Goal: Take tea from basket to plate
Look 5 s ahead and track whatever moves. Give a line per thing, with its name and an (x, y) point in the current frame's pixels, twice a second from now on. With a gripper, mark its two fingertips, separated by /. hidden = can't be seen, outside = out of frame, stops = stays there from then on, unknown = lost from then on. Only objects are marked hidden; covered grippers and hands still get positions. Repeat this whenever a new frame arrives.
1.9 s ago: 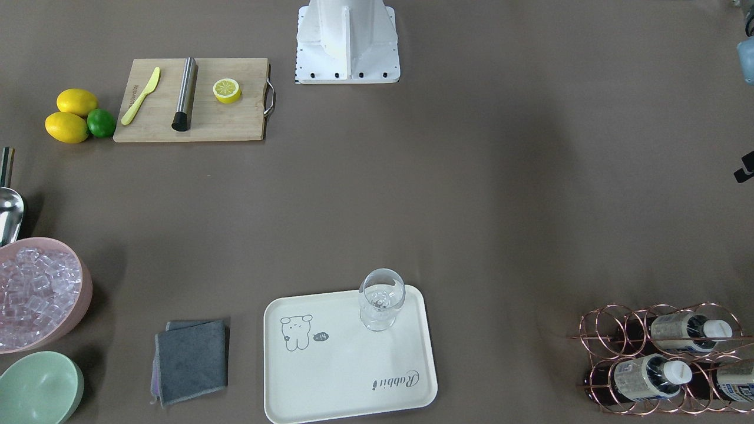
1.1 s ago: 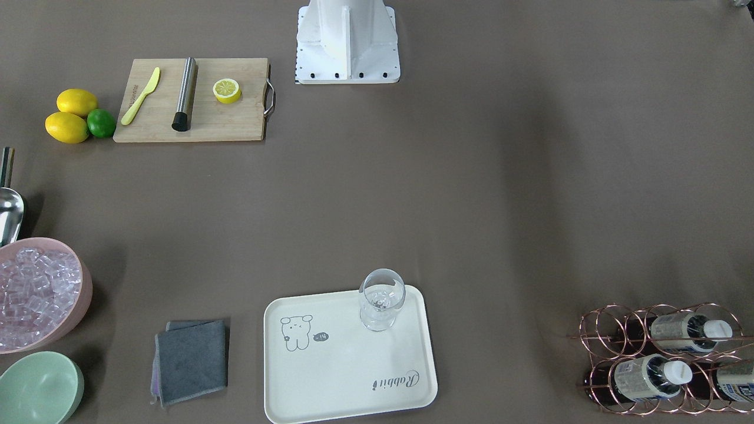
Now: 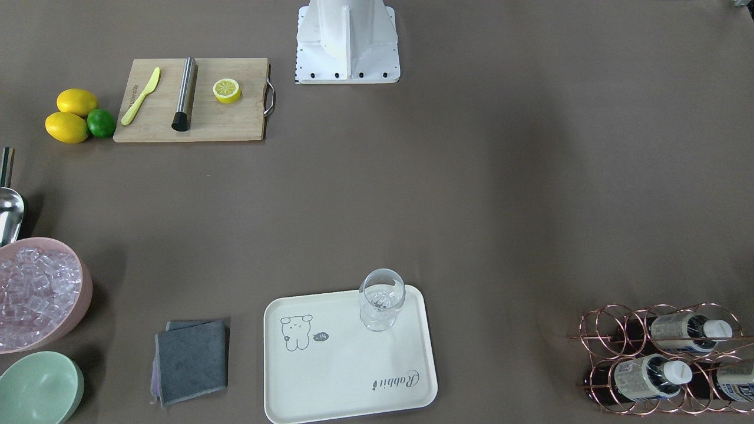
copper wire basket: (674, 358) (674, 358) (674, 358) (674, 358) (674, 358) (674, 358) (673, 358) (671, 357) (669, 356) (649, 292) (628, 223)
tea bottle with white cap: (636, 378) (636, 378) (636, 378) (636, 378) (636, 378) (636, 378) (634, 376) (630, 371) (625, 365) (603, 306) (579, 242)
tea bottle with white cap: (674, 332) (674, 332) (674, 332) (674, 332) (674, 332) (674, 332) (674, 332) (673, 330) (672, 329) (653, 264) (634, 195)
tea bottle with white cap: (730, 382) (730, 382) (730, 382) (730, 382) (730, 382) (730, 382) (730, 382) (729, 385) (728, 387) (710, 326) (692, 259)

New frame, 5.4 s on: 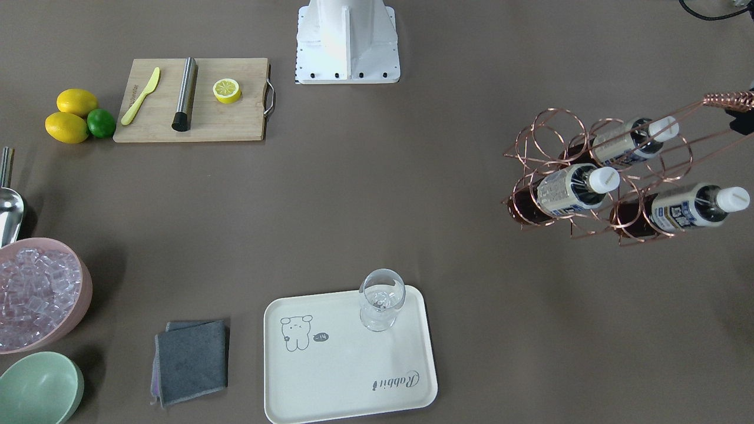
copper wire basket: (613, 172) (560, 152) (507, 132) (460, 119) (425, 122) (390, 125) (403, 109) (394, 113) (379, 122) (362, 129) (336, 124)
tea bottle with white cap: (562, 194) (511, 175) (459, 155) (414, 142) (382, 145) (350, 148) (361, 133) (351, 137) (335, 145) (318, 152) (291, 145)
tea bottle with white cap: (620, 144) (566, 127) (512, 111) (464, 101) (430, 106) (396, 110) (404, 92) (394, 96) (379, 105) (363, 113) (338, 108)
tea bottle with white cap: (677, 210) (621, 185) (565, 161) (516, 145) (481, 148) (445, 152) (456, 129) (447, 132) (432, 142) (414, 149) (385, 148)
robot's left gripper: (709, 100)/(713, 113) (596, 54)/(598, 65) (534, 35)/(533, 47) (475, 41)/(475, 52) (450, 49)/(450, 60) (421, 47)/(421, 58) (410, 42)/(410, 53) (395, 52)/(395, 63) (385, 46)/(384, 57) (366, 51)/(365, 62) (341, 53)/(339, 63)

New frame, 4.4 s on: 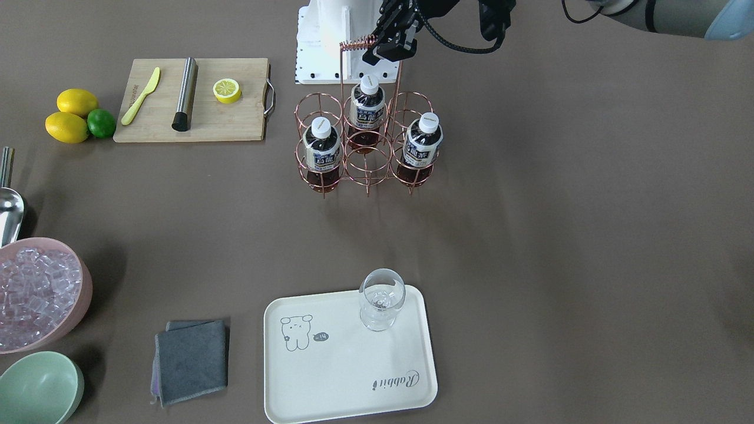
copper wire basket: (365, 130) (339, 124) (328, 123) (326, 125) (333, 128) stops
tea bottle with white cap: (322, 153) (294, 146) (283, 144) stops
tea bottle with white cap: (366, 113) (341, 109) (331, 108) (328, 108) (335, 112) stops
tea bottle with white cap: (418, 150) (388, 148) (377, 148) stops
robot's left gripper: (370, 50)/(369, 61) (343, 53)/(341, 63) (331, 54)/(329, 64) (330, 57)/(327, 67) (333, 60)/(331, 70) stops
robot's right gripper: outside outside (13, 162)/outside (29, 161)/outside (32, 161)/outside (35, 163)/outside (38, 166)/outside (83, 175)/(29, 186) (160, 166)/(111, 171) (232, 158)/(186, 155) (270, 147)/(224, 136)

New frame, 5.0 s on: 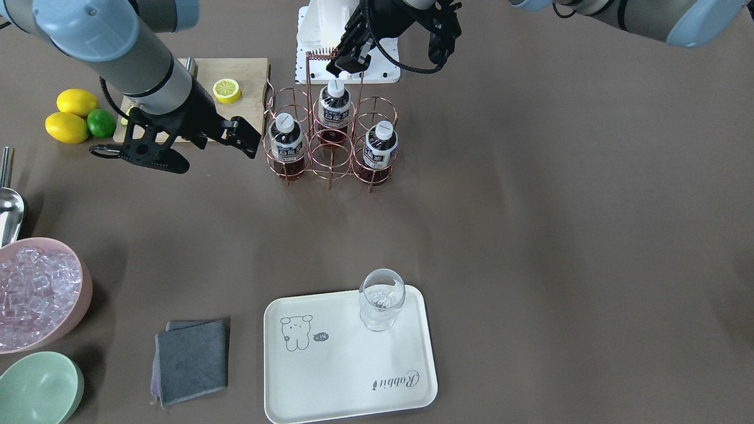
tea bottle with white cap: (286, 146) (286, 146) (286, 146) (288, 146) (289, 146) (287, 140) (283, 132) (279, 123) (274, 114) (276, 139) (282, 182)
robot's right gripper: (269, 148)/(222, 137) (292, 136)/(245, 125) (298, 133)/(255, 121) (295, 128)/(267, 121) (297, 127)/(271, 120) (292, 121)/(275, 116) (290, 90)/(272, 85) (297, 65)/(278, 60) (288, 71)/(268, 65) (275, 88)/(253, 83) (292, 169)/(271, 166)

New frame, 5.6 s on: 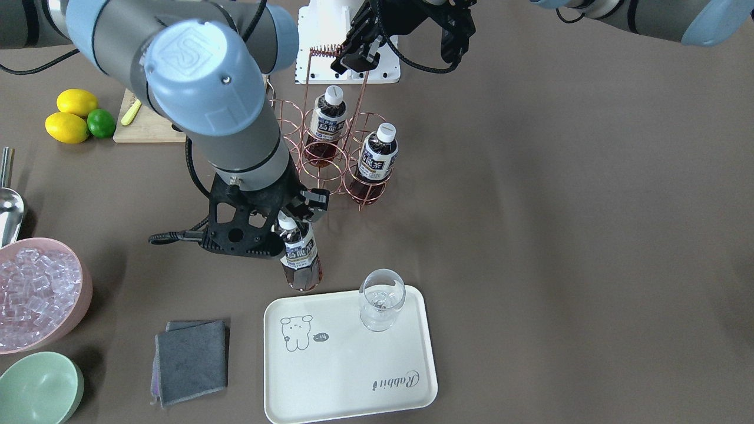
copper wire basket: (326, 139) (368, 138) (410, 138) (458, 152) (523, 172) (604, 233) (648, 276) (665, 298) (674, 321) (678, 331) (680, 332)
tea bottle with white cap: (299, 252) (294, 295) (290, 334) stops
tea bottle with white cap: (326, 127) (370, 123) (413, 120) (459, 133) (527, 153) (609, 212) (657, 252) (679, 273) (691, 294) (697, 305) (700, 308)
tea bottle with white cap: (375, 163) (423, 160) (472, 159) (519, 172) (584, 197) (667, 265) (714, 309) (733, 328) (740, 347) (742, 358) (743, 363)
robot's left gripper: (343, 57)/(341, 67) (382, 52)/(381, 63) (462, 55)/(463, 67) (562, 84)/(564, 95) (660, 125)/(662, 136) (733, 182)/(735, 194) outside outside outside outside outside
robot's right gripper: (308, 257)/(287, 255) (289, 291)/(268, 291) (289, 304)/(268, 304) (292, 310)/(272, 310) (298, 312)/(266, 312) (301, 311)/(263, 313) (300, 298)/(261, 300) (235, 255)/(193, 260) (103, 210)/(57, 219) outside outside

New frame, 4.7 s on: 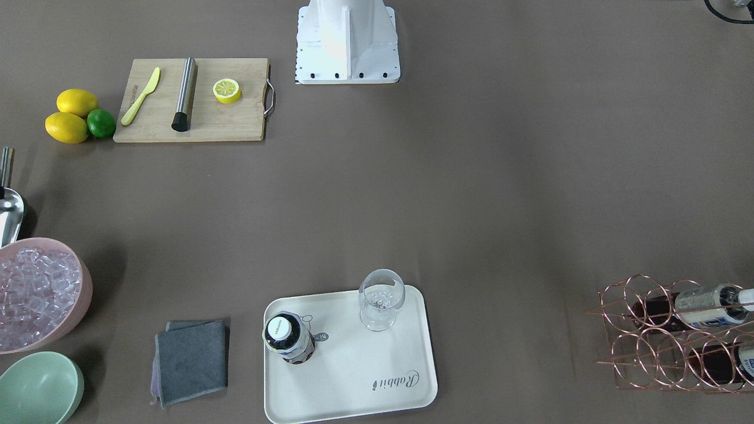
tea bottle with white cap: (742, 362) (744, 365) (745, 368) (746, 374) (746, 376) (744, 375) (741, 374) stops

